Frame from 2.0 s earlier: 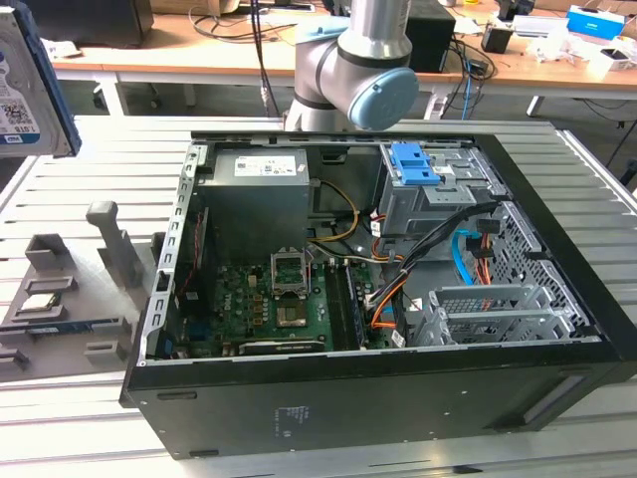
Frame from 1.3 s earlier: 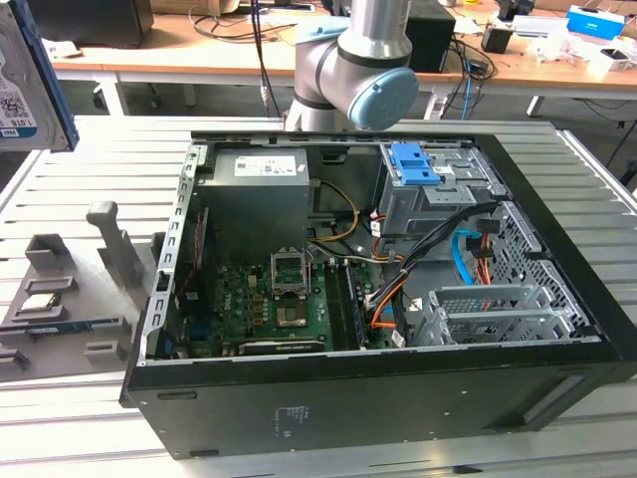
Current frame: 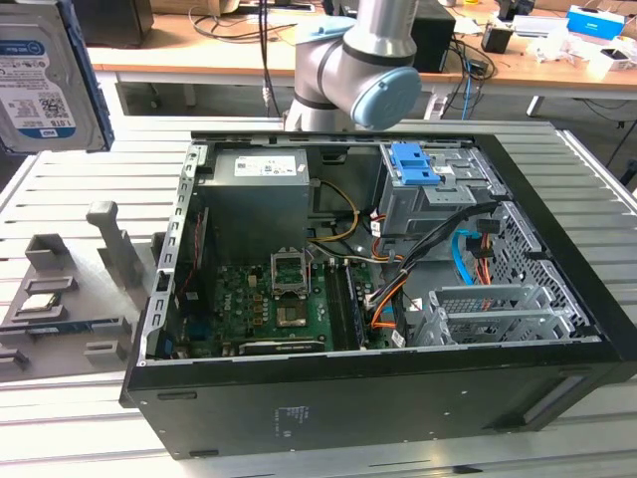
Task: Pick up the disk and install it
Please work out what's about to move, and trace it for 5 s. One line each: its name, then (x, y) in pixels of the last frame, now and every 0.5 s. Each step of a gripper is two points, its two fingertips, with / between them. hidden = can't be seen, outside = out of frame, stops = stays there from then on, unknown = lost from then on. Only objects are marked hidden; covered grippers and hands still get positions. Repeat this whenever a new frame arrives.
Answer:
hard disk in blue caddy: (37, 78) (59, 78) (81, 79) (102, 79) (123, 79) (143, 80) (163, 81) (184, 82) (205, 82) (225, 83) (241, 85)
black Robotiq gripper: outside outside (33, 56)/(40, 49) (58, 57)/(64, 50) (83, 57)/(89, 50) (108, 58)/(113, 51) (131, 59)/(135, 52) (154, 60)/(157, 52) (176, 60)/(179, 52) (197, 61)/(200, 53) (214, 64)/(217, 56)

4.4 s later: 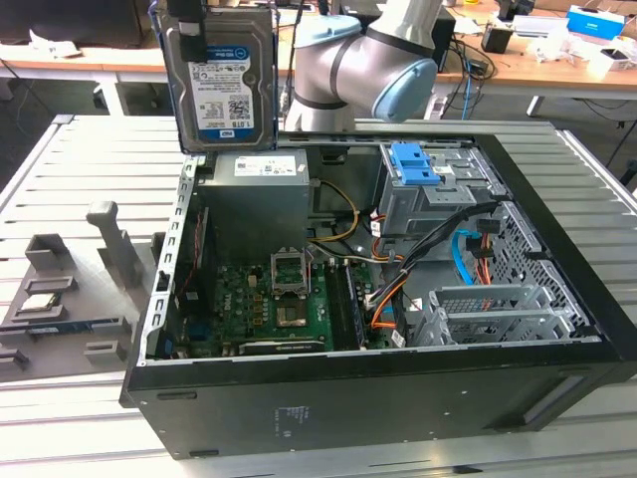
hard disk in blue caddy: (222, 83) (238, 85) (253, 87) (263, 91) (262, 98) (262, 106) (262, 114) (262, 121) (262, 127) (262, 133) (262, 140)
black Robotiq gripper: (194, 61)/(197, 53) (211, 64)/(214, 56) (228, 67)/(230, 59) (237, 71)/(239, 63) (237, 78)/(239, 70) (236, 86)/(238, 77) (235, 94)/(237, 85) (235, 101)/(237, 92) (234, 108)/(236, 99) (234, 115)/(236, 105) (233, 121)/(235, 112)

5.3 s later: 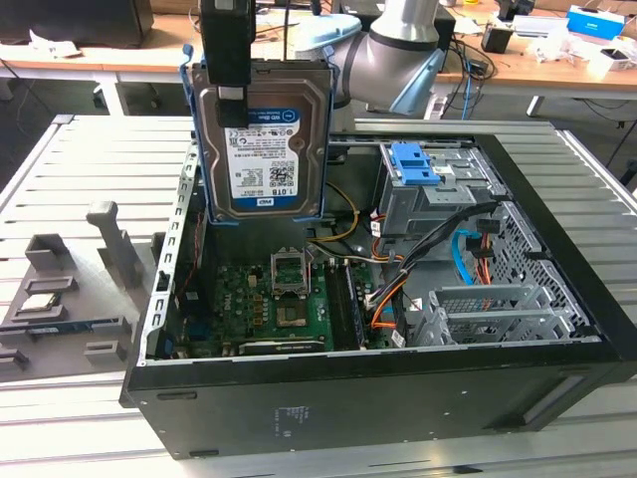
hard disk in blue caddy: (262, 143) (262, 149) (262, 156) (262, 165) (262, 174) (261, 184) (261, 193) (261, 201) (261, 209) (264, 213) (284, 213)
black Robotiq gripper: (233, 125)/(235, 116) (233, 132)/(235, 122) (233, 139)/(235, 128) (232, 149)/(234, 138) (231, 159)/(233, 147) (230, 171)/(232, 159) (230, 182)/(232, 169) (229, 190)/(231, 177) (228, 199)/(230, 185) (230, 204)/(232, 190) (252, 204)/(253, 190)

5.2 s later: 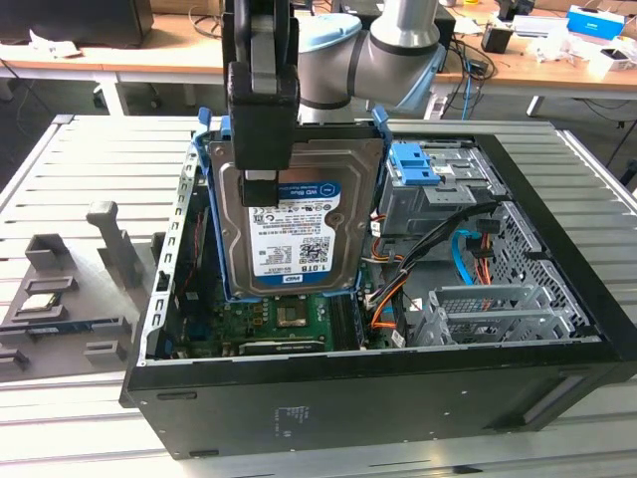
hard disk in blue caddy: (293, 213) (309, 213) (327, 213) (344, 212) (360, 212) (376, 212) (393, 212) (409, 211) (423, 211) (442, 211) (464, 211)
black Robotiq gripper: (261, 204)/(262, 190) (279, 204)/(279, 190) (300, 204)/(300, 190) (317, 204)/(316, 190) (335, 204)/(334, 190) (353, 204)/(351, 190) (371, 204)/(369, 190) (389, 203)/(387, 189) (404, 203)/(401, 189) (425, 203)/(421, 189) (449, 203)/(444, 189)

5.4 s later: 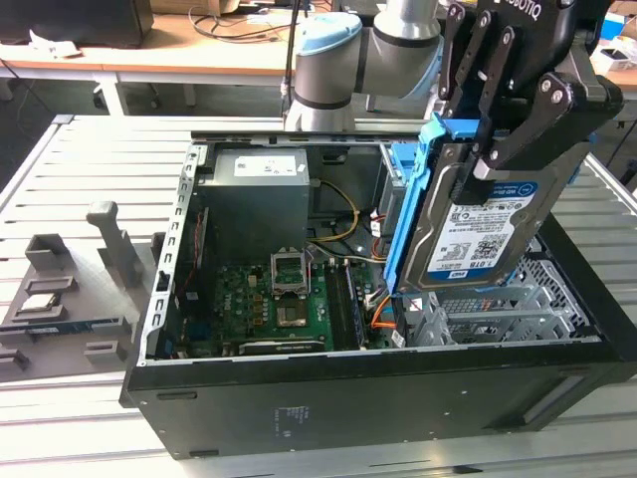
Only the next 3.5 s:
hard disk in blue caddy: (482, 210) (507, 210) (528, 211) (536, 214) (543, 217) (543, 223) (541, 228) (539, 232)
black Robotiq gripper: (469, 202)/(463, 188) (496, 202)/(490, 188) (519, 203)/(512, 189) (527, 206)/(520, 192) (535, 209)/(527, 195) (535, 216)/(527, 202) (534, 220)/(526, 206) (532, 224)/(525, 210)

